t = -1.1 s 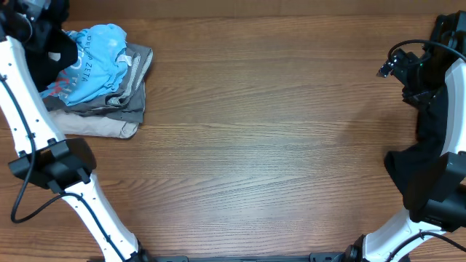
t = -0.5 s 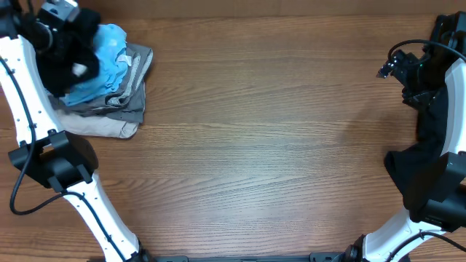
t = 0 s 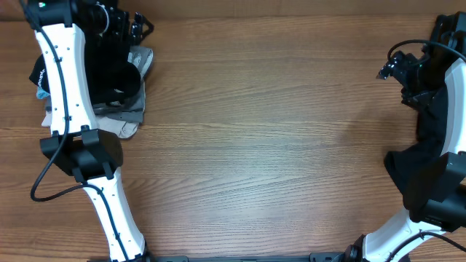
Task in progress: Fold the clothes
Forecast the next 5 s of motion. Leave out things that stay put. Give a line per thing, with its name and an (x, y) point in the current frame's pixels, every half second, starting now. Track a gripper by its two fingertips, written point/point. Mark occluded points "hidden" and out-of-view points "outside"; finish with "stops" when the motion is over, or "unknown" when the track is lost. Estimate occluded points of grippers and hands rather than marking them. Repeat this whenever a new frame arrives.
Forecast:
robot's left gripper: (121, 16)/(151, 27) (133, 13)/(162, 17) (133, 13)/(162, 17) (133, 13)/(162, 17) (133, 13)/(163, 17) (133, 13)/(163, 17) (133, 13)/(163, 17) (133, 13)/(163, 17) (133, 13)/(163, 17) (118, 15)/(156, 23) (115, 56)/(159, 71)
robot's right gripper: (377, 78)/(403, 100) (359, 66)/(402, 79) (351, 74)/(395, 86) (361, 35)/(406, 43) (351, 125)/(391, 126) (346, 142)/(385, 142) (334, 149)/(371, 146) (337, 148)/(376, 146) stops

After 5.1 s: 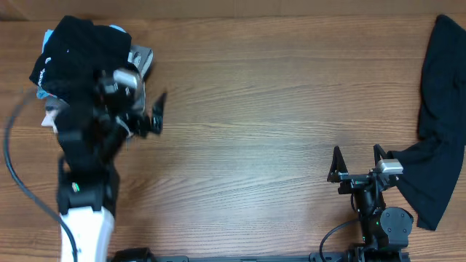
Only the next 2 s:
robot's left gripper: (123, 80)/(165, 94) (133, 138)/(173, 150) (124, 149)/(164, 154) (118, 154)/(159, 155) (118, 154)/(159, 155)

